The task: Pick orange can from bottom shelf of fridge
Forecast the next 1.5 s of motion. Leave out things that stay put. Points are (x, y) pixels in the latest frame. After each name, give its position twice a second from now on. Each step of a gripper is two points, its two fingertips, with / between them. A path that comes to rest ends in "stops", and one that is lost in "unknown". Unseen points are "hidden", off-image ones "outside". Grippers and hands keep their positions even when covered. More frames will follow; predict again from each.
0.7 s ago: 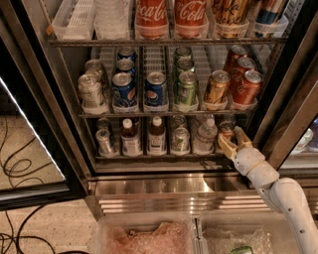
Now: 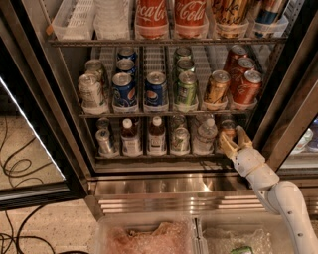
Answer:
robot gripper: (222, 134)/(238, 127) (222, 133)/(237, 127) (220, 129)/(233, 125) (219, 125)/(230, 122)

